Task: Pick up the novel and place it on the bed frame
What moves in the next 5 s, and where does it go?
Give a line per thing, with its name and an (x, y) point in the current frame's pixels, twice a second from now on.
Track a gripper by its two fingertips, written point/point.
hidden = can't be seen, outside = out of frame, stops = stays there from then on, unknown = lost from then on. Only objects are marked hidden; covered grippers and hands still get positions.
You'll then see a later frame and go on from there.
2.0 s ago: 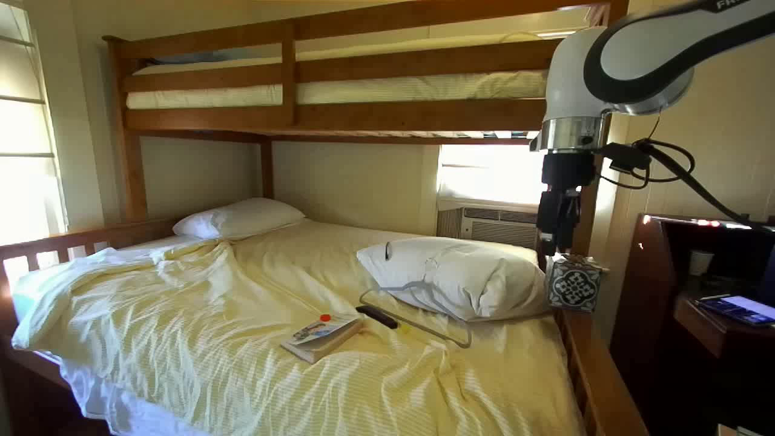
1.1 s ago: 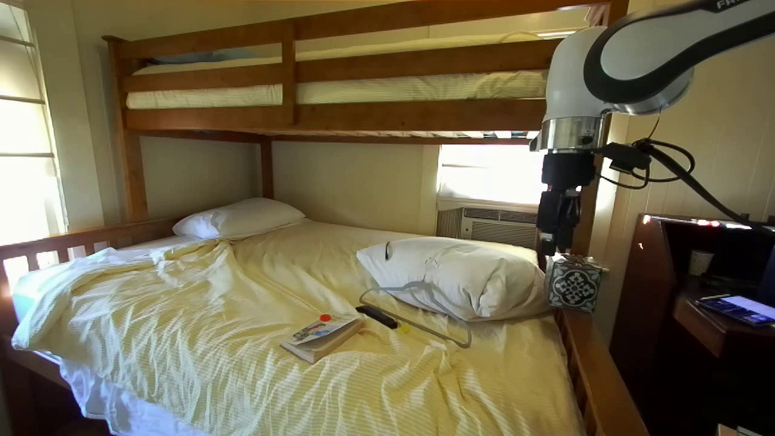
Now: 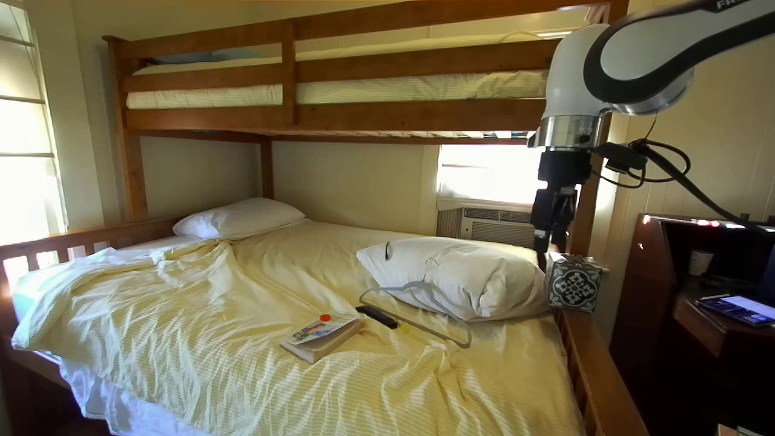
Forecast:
gripper: (557, 244)/(540, 251) (463, 227)/(445, 240) (404, 215)/(392, 239) (391, 216)/(379, 242) (384, 227)/(371, 258) (340, 265)/(329, 304) (330, 284)/(317, 319) (338, 294)/(318, 329) (350, 307)/(328, 340) (348, 315)/(322, 344) (339, 320)/(308, 340)

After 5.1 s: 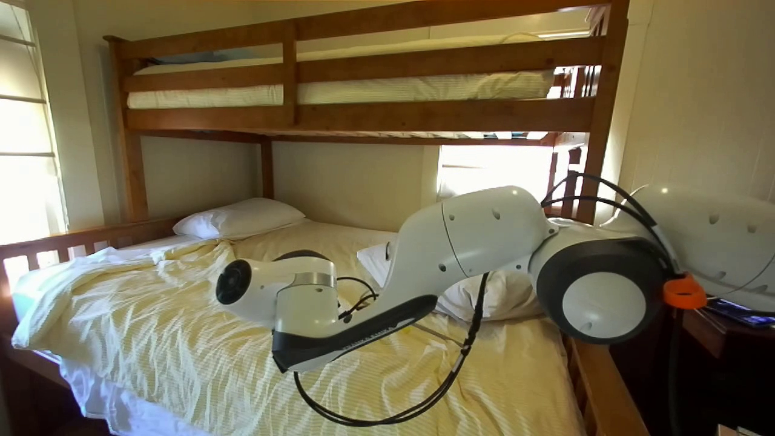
paperback novel: hidden hidden hidden (322, 337) (322, 337) (322, 337) (324, 336) (326, 334) (330, 328) (334, 322) (336, 292)
gripper: (334, 312)/(304, 333) (324, 304)/(296, 328) (310, 313)/(285, 342) (320, 320)/(304, 352) (316, 331)/(297, 363) (325, 323)/(307, 353) (329, 329)/(312, 360) (336, 313)/(317, 340) (325, 317)/(315, 331) (307, 318)/(301, 325) (306, 279)/(298, 282)

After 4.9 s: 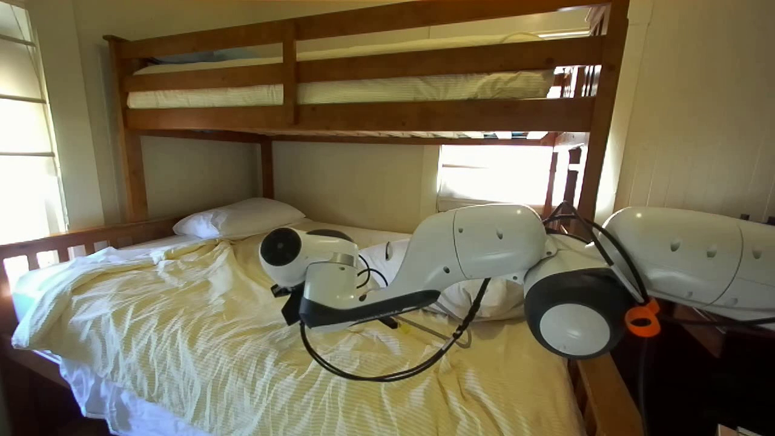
paperback novel: (335, 297) (340, 264) (355, 247) (371, 246) (380, 244) (387, 239) (396, 241) (403, 241) (409, 239) (395, 234) (372, 225)
gripper: (306, 284)/(298, 288) (309, 242)/(301, 245) (352, 227)/(345, 232) (372, 231)/(367, 237) (376, 232)/(371, 238) (380, 225)/(375, 232) (389, 222)/(384, 228) (399, 223)/(393, 227) (402, 214)/(396, 219) (398, 218)/(392, 222) (371, 197)/(364, 199)

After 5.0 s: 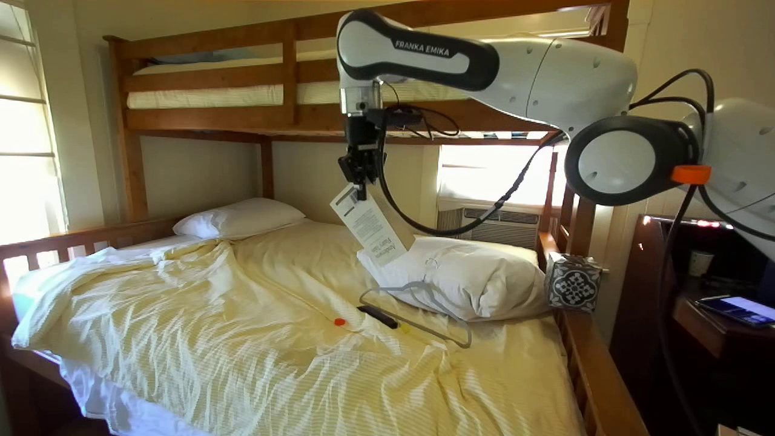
paperback novel: (372, 225) (362, 228) (363, 226) (351, 229) (331, 218) (337, 213) (374, 218) (411, 223) (444, 227) (448, 230) (467, 234)
gripper: (371, 197)/(364, 199) (365, 198)/(360, 198) (363, 198)/(358, 200) (352, 205)/(346, 208) (329, 190)/(323, 192) (338, 188)/(331, 189) (360, 186)/(352, 187) (395, 196)/(386, 199) (430, 201)/(424, 205) (430, 205)/(423, 210) (451, 212)/(444, 217)

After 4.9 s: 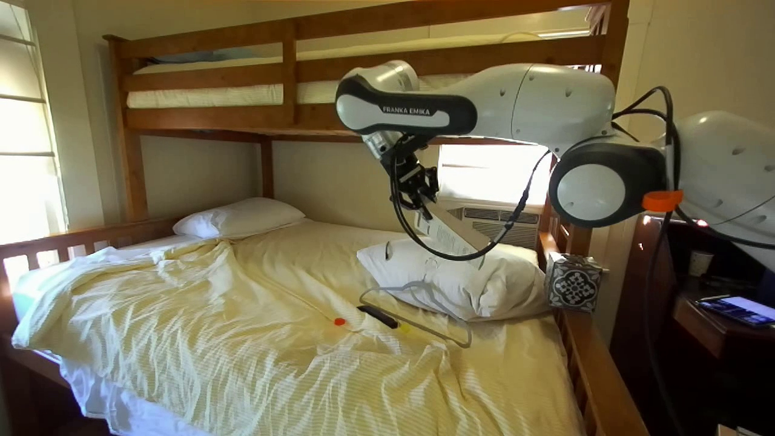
paperback novel: (457, 236) (495, 229) (499, 242) (502, 258) (511, 259) (521, 261) (536, 265) (562, 273) (600, 294) (588, 304) (580, 311)
gripper: (439, 212)/(432, 218) (481, 210)/(476, 217) (488, 224)/(484, 231) (488, 249)/(484, 256) (497, 245)/(493, 252) (504, 252)/(501, 260) (514, 256)/(512, 264) (537, 262)/(535, 271) (575, 280)/(572, 289) (565, 284)/(562, 293) (553, 295)/(551, 303)

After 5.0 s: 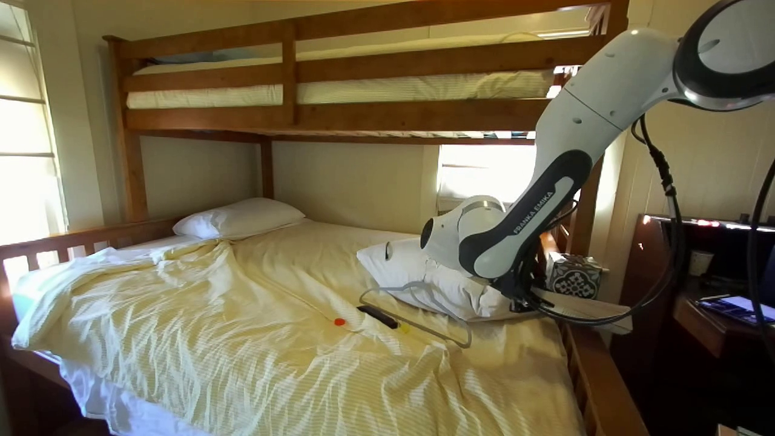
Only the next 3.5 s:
paperback novel: (580, 311) (600, 317) (603, 319) (603, 326) (647, 385) hidden hidden hidden
gripper: (553, 295)/(551, 303) (571, 301)/(569, 310) (571, 300)/(570, 309) (568, 302)/(566, 315) (566, 297)/(563, 321) (560, 308)/(559, 313) (533, 305)/(533, 305) (511, 296)/(510, 297)

